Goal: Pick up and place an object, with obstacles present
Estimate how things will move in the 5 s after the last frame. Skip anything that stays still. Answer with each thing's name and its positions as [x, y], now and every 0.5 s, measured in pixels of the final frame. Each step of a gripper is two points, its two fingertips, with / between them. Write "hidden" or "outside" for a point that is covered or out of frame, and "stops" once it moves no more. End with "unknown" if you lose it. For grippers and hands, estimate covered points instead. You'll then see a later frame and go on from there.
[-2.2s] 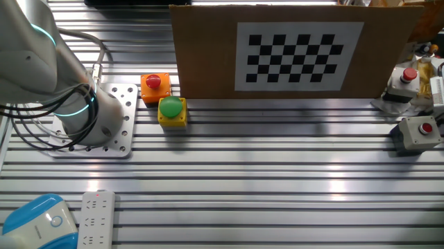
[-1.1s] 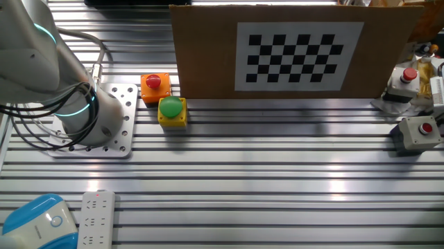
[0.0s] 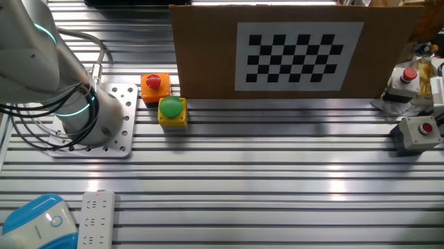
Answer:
gripper: outside outside outside outside outside outside outside outside outside outside/[276, 3] outside/[279, 7]

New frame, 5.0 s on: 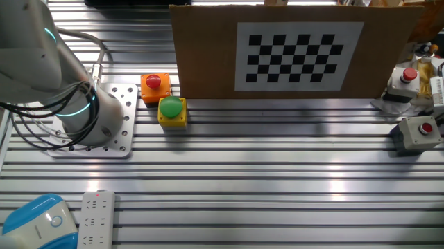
light wooden block: [275, 7] [277, 12] [279, 17] hidden hidden hidden hidden hidden hidden hidden hidden
gripper: outside/[279, 7] [280, 1]/[279, 16] [280, 7]/[279, 22] [280, 12]/[279, 26] [279, 15]/[278, 30] stops

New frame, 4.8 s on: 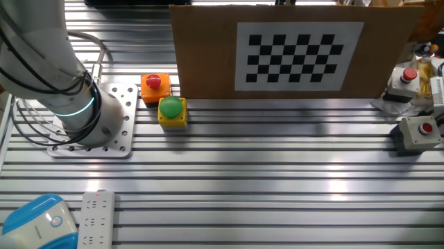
gripper: [278, 15]/[277, 30] [277, 20]/[276, 35] [277, 23]/[277, 37] [277, 26]/[277, 40] [277, 28]/[277, 42] [277, 29]/[277, 44] [277, 29]/[277, 44] [277, 27]/[278, 45] [277, 22]/[278, 46] stops

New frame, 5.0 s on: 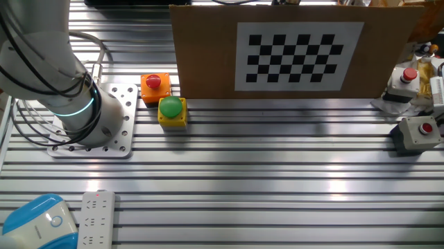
gripper: [277, 24]/[275, 48] [276, 31]/[274, 46] [277, 29]/[275, 43] [275, 21]/[273, 35] [273, 11]/[271, 26] [273, 1]/[271, 16] outside/[271, 9] outside outside outside outside

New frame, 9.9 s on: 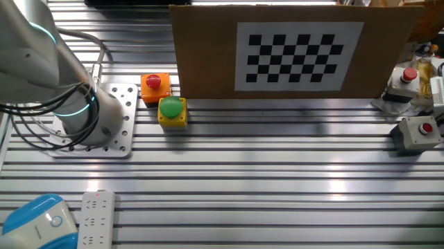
gripper: outside outside outside/[266, 5] outside/[262, 18] [255, 1]/[261, 23] [252, 2]/[258, 24] [254, 1]/[259, 24] stops

